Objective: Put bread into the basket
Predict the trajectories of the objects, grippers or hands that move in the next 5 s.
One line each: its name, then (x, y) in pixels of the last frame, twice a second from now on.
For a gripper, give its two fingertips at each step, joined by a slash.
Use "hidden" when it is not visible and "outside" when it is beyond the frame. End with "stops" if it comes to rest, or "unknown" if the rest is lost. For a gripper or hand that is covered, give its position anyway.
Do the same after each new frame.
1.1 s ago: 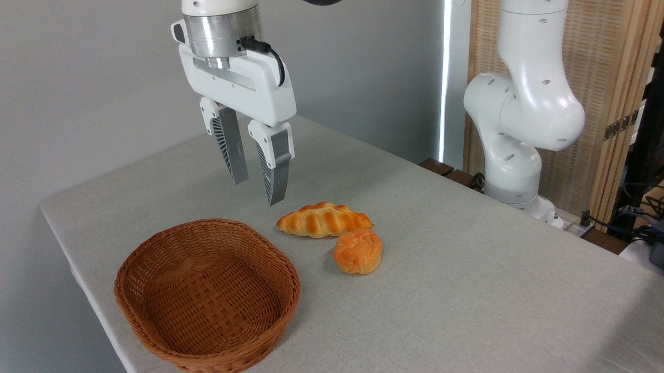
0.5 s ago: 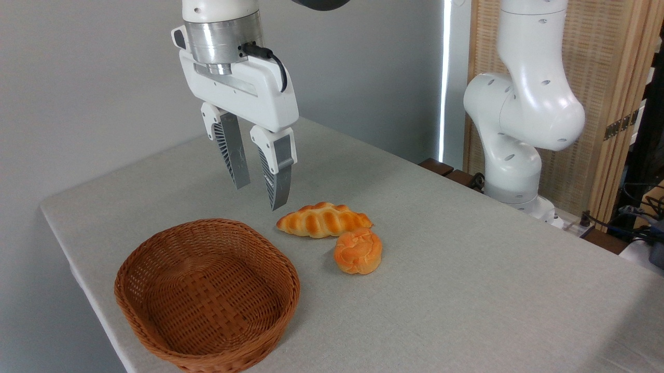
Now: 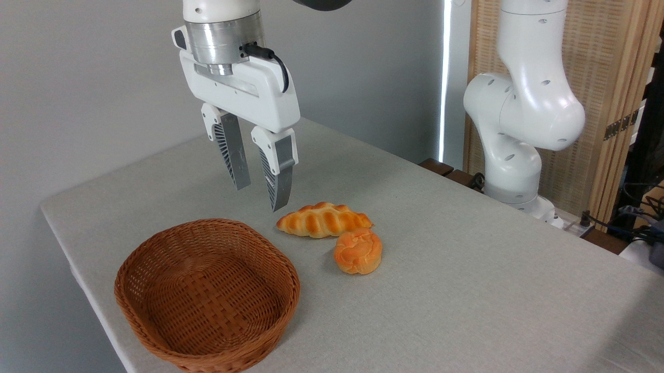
robot gripper: (244, 187)/(280, 208) (245, 188)/(281, 210) (247, 188)/(283, 209) (253, 185)/(289, 207) (285, 187)/(313, 211) (335, 196)/(362, 222) (354, 208)/(381, 236) (353, 222)/(377, 251) (355, 225)/(378, 254) (353, 227)/(374, 256) (352, 231)/(374, 260)

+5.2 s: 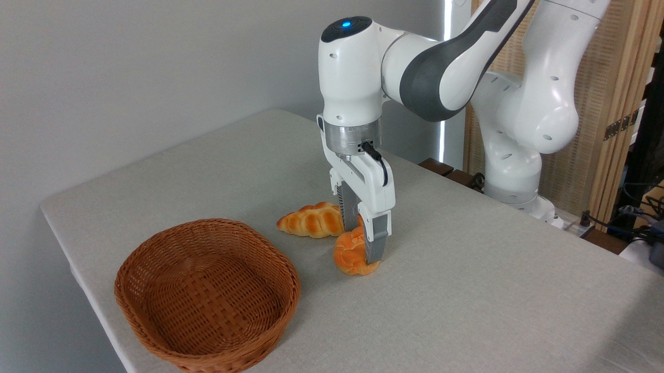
round orange bread roll: (358, 251) (356, 251) (347, 243) (298, 200) (224, 220) (198, 232) (185, 251) (190, 272) (191, 278) stops
robot gripper: (352, 233)/(374, 262) (353, 235)/(371, 258) (347, 229)/(362, 246) (301, 185)/(315, 203) (224, 203)/(243, 220) (199, 215)/(217, 233) (184, 224)/(202, 242) (186, 225)/(207, 246) (200, 210)/(229, 231) (225, 180)/(262, 201) (236, 171)/(272, 191)

